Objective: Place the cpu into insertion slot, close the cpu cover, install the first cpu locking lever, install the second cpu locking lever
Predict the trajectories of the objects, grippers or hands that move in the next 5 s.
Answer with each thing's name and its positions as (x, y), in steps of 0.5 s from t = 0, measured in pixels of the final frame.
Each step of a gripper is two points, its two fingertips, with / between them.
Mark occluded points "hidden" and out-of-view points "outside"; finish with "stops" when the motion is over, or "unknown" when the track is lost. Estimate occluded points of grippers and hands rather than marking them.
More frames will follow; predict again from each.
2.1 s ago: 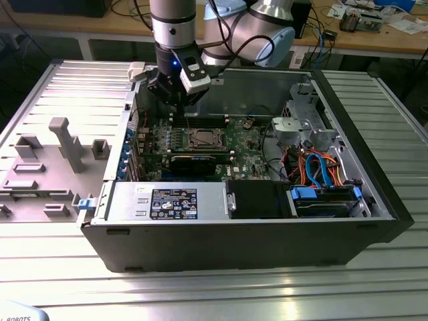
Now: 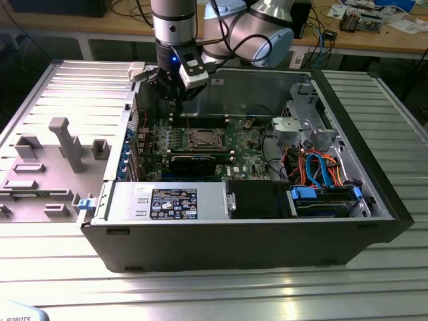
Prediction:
metal CPU locking lever: (187, 121) (187, 121) (187, 121) (188, 121) (188, 121) (189, 121) (189, 120) (193, 121) (202, 122) stops
gripper: (180, 112)/(179, 112) (180, 112)/(179, 112) (180, 111)/(179, 111) (181, 111)/(180, 111) (183, 111)/(182, 111) (184, 112)/(183, 111) (186, 112)/(185, 112) (187, 112)/(187, 112) (189, 112)/(189, 112) stops

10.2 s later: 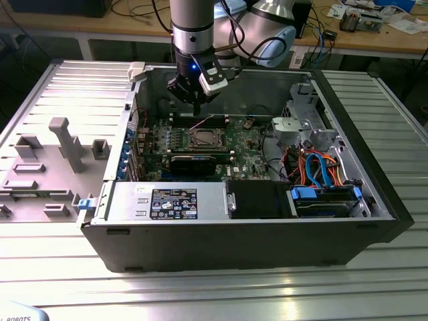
gripper: (197, 113)/(197, 113) (197, 114)/(197, 114) (199, 116)/(198, 116) (200, 118)/(199, 118) (202, 118)/(201, 118) (202, 119)/(202, 119) (202, 119)/(202, 119) (203, 119)/(202, 119) (205, 119)/(204, 119) (207, 119)/(206, 119) (209, 119)/(208, 119)

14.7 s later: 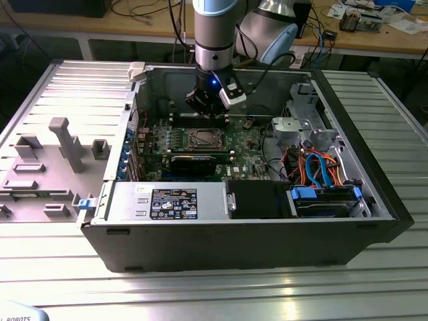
gripper: (212, 124)/(211, 124) (212, 125)/(211, 125) (212, 125)/(211, 125) (212, 125)/(211, 125) (212, 125)/(211, 125) (212, 128)/(211, 128) (212, 131)/(212, 131) stops

